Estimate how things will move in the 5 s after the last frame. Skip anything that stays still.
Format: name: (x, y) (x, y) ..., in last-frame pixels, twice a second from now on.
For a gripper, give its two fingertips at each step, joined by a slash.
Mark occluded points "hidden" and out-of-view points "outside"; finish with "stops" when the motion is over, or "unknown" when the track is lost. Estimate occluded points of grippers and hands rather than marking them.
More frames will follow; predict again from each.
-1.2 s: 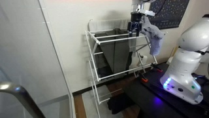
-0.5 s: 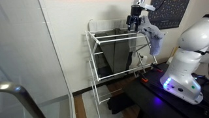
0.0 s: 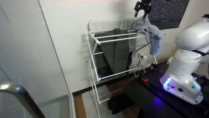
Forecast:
light blue shirt: (150, 33) (150, 33) (150, 33) (150, 33) (149, 32) (149, 32) (148, 31) (145, 23) (146, 19) (147, 20) (146, 24)
gripper: (143, 18)/(136, 17) (152, 19)/(145, 17) (154, 21)/(146, 20) (151, 26)/(144, 26) (149, 30)/(145, 30) (146, 28)/(145, 28) (141, 20)/(140, 20) (140, 7)/(140, 7) outside outside outside

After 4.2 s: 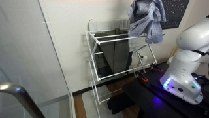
light blue shirt: (147, 18) (146, 22) (146, 25) (146, 29) (152, 33) (157, 37) (157, 40) (157, 42) (156, 44) (154, 46) (153, 48)
gripper: outside outside (143, 2)/(143, 1) (143, 11)/(142, 11) (148, 17)/(148, 17) (158, 20)/(157, 19) (159, 24)/(158, 23) (155, 26)/(149, 25) (152, 25)/(144, 23) (143, 18)/(136, 15) (138, 8)/(131, 5)

